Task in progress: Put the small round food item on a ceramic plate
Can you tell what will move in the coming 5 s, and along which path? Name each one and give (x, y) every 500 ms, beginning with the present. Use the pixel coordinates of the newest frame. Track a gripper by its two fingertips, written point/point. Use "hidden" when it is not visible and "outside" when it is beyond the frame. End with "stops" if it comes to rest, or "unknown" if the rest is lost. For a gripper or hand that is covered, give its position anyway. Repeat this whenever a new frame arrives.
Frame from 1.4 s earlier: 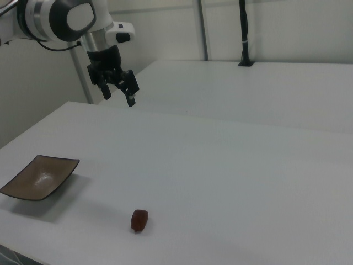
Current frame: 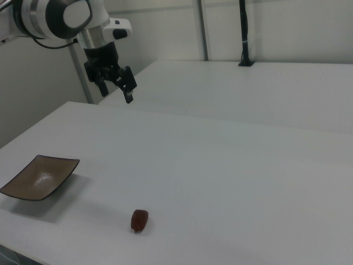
gripper: (130, 102)/(107, 96) (129, 101)/(106, 95) (129, 101)/(105, 96) (130, 100)/(104, 97) (129, 104)/(103, 101) (129, 104)/(104, 101) (129, 105)/(104, 102) (125, 113)/(100, 109) (117, 141)/(92, 137) (131, 194)/(105, 191) (147, 214)/(121, 210)

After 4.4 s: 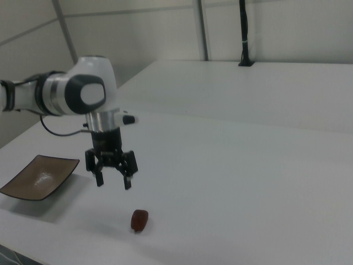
small dark red food item: (140, 220) (140, 220) (139, 220) (134, 216) (99, 187) (64, 158) (52, 158) (48, 168) (44, 178) stops
gripper: (128, 189)/(102, 186) (146, 212)/(120, 209) (147, 222)/(125, 219) (143, 225)/(133, 224) (126, 199)/(118, 199) (71, 152)/(63, 152) (39, 163)/(32, 163) (42, 178)/(33, 177) (48, 179)/(29, 177) (63, 155)/(43, 152) (101, 103)/(82, 97)

